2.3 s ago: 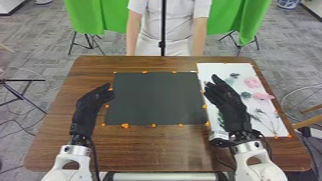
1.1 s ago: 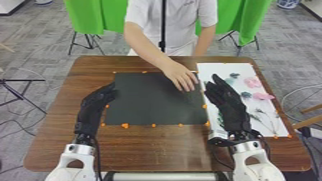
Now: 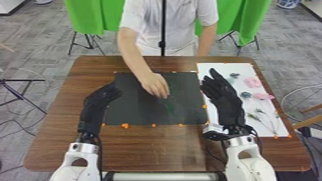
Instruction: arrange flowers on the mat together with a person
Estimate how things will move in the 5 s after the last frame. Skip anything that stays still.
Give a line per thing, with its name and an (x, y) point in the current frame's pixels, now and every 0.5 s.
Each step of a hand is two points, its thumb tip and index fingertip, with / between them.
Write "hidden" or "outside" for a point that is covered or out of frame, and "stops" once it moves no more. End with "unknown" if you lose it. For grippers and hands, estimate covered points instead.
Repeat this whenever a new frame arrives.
green leafy sprig: (169, 101) (124, 103) (126, 104) (124, 108) stops
branched stem with olive buds: (264, 120) (264, 120) (264, 120) (264, 120) (264, 120) (264, 120) (264, 120) (264, 120) (264, 120) (263, 122) (243, 105)
left robot hand: (122, 93)/(115, 83) (113, 93)/(107, 83) (116, 94)/(110, 84) (123, 96)/(119, 85) (118, 96)/(113, 85) (113, 96)/(108, 86) (109, 97)/(103, 86) stops
right robot hand: (201, 87)/(211, 69) (201, 89)/(211, 70) (201, 89)/(211, 71) (205, 89)/(215, 72) (225, 88)/(233, 75) (245, 87)/(252, 78) (261, 89)/(267, 83) (262, 103)/(269, 97) (262, 117)/(271, 111) (263, 121)/(270, 117) (244, 104)/(251, 101)
human hand: (169, 94)/(166, 98) (127, 95)/(122, 99) (131, 102)/(121, 105) (126, 110)/(120, 109) outside outside outside outside outside outside outside

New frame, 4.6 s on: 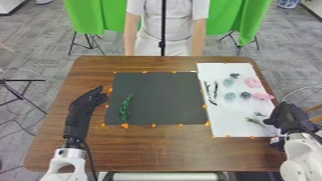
branched stem with olive buds: (263, 123) (238, 100) (180, 90) (158, 99) (155, 108) (155, 109) (155, 108) (152, 108) stops
left robot hand: (107, 97)/(103, 86) (107, 97)/(103, 87) (109, 98)/(104, 87) (111, 97)/(106, 86) (112, 96)/(107, 86) (113, 96)/(108, 86) stops
right robot hand: (263, 121)/(270, 118) (240, 100)/(246, 97) (182, 91)/(187, 88) (158, 98)/(164, 96) (151, 102)/(158, 99) (153, 97)/(165, 93) (166, 111)/(169, 105) (159, 118)/(162, 111) (157, 119)/(159, 113) (169, 94)/(166, 84) (201, 95)/(210, 81)

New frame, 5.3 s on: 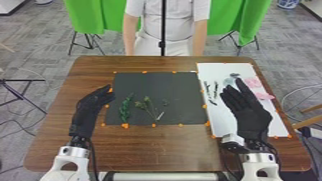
dark forked sprig: (211, 93) (211, 93) (212, 93) (213, 92) (182, 105) (181, 107) (181, 108) stops
right robot hand: (221, 95)/(237, 79) (224, 94)/(241, 78) (225, 95)/(242, 79) (226, 95)/(243, 80) (224, 94)/(239, 81) (224, 94)/(238, 82) (223, 94)/(238, 82) (224, 93)/(237, 81) (229, 91)/(237, 79) (234, 88)/(237, 76) (231, 96)/(233, 86)
human hand: outside (143, 36)/(142, 45) (177, 64)/(175, 70) (211, 92)/(208, 96) (181, 103)/(178, 106) (167, 84)/(164, 88) (153, 65)/(150, 69) (142, 49)/(139, 54) outside outside outside

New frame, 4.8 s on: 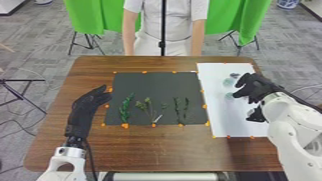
pale mint flower: (230, 96) (230, 96) (231, 97) (228, 100) (181, 82) (137, 87) (112, 99) (112, 102) hidden (118, 101) (119, 101)
left robot hand: (111, 96)/(106, 85) (111, 96)/(106, 85) (110, 95)/(105, 85) (96, 93)/(90, 83) (75, 93)/(69, 83) (77, 94)/(70, 84) (82, 93)/(74, 84) (82, 93)/(74, 83) (82, 93)/(74, 83) (85, 95)/(77, 85) (92, 95)/(85, 85)
right robot hand: (233, 95)/(236, 85) (227, 97)/(229, 87) (228, 99)/(230, 93) (225, 103)/(227, 97) (180, 84)/(179, 77) (138, 89)/(134, 82) (113, 101)/(108, 94) (112, 105)/(107, 98) (113, 103)/(107, 94) (146, 76)/(143, 62) (202, 50)/(205, 31)

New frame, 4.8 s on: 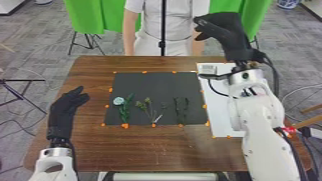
dark blue flower: hidden hidden hidden hidden hidden (202, 81) (143, 85) (129, 88) stops
left robot hand: (89, 97)/(82, 86) (96, 93)/(90, 82) (101, 90)/(95, 79) (100, 90)/(94, 80) (100, 91)/(94, 81) (96, 93)/(90, 83) (94, 94)/(87, 83) (93, 94)/(85, 83) stops
right robot hand: (195, 39)/(194, 20) (212, 67)/(221, 49) (225, 90)/(243, 73) (227, 90)/(244, 75) (228, 90)/(244, 76) (228, 90)/(243, 76) (228, 90)/(245, 76) (229, 90)/(249, 74) (235, 88)/(256, 72) (256, 83)/(270, 67) (278, 78)/(283, 64)
human hand: outside outside (149, 46)/(146, 53) (206, 69)/(205, 76) (239, 78)/(242, 91) (207, 78)/(209, 87) (144, 77)/(142, 85) (130, 73)/(127, 81) (136, 57)/(133, 63) outside outside

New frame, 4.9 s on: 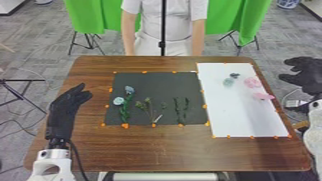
slender pink flower: (263, 96) (263, 96) (263, 96) (259, 96) (239, 84) (206, 69) (158, 80) (136, 90) (137, 95) (140, 99) (141, 102)
right robot hand: (279, 76)/(285, 62) (273, 86)/(277, 74) (267, 97)/(268, 87) (260, 100)/(262, 92) (240, 87)/(242, 79) (208, 71)/(207, 63) (163, 82)/(159, 74) (143, 91)/(136, 84) (143, 97)/(136, 88) (146, 100)/(138, 90) (148, 102)/(138, 90)

